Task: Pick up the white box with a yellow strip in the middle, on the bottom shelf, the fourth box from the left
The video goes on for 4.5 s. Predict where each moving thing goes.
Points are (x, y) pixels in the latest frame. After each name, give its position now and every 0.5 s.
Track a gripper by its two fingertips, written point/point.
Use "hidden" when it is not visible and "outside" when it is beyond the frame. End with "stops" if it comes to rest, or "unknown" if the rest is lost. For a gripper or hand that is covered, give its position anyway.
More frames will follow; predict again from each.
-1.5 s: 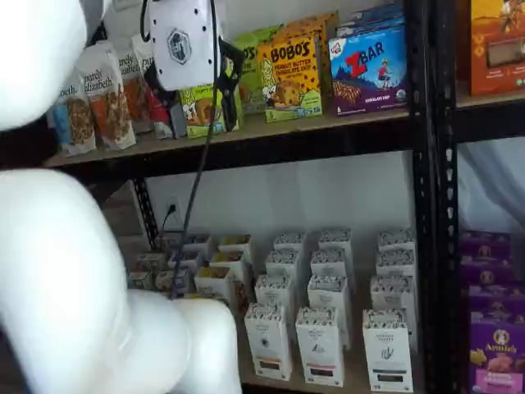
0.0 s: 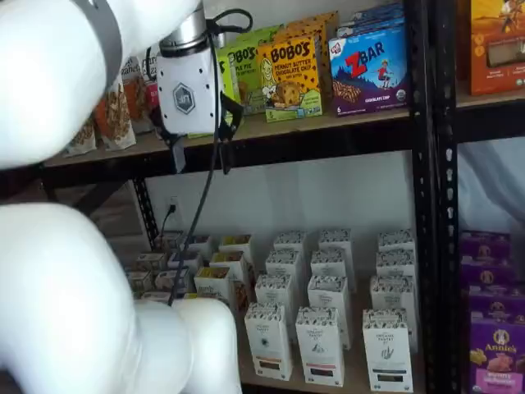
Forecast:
gripper: (181, 162)/(226, 162) (185, 176)/(227, 176) (186, 193)/(226, 193) (191, 215)/(228, 214) (187, 240)/(222, 242) (193, 255)/(226, 256) (206, 263)/(238, 263) (221, 269)/(252, 269) (225, 278)/(256, 279) (230, 286)/(260, 286)

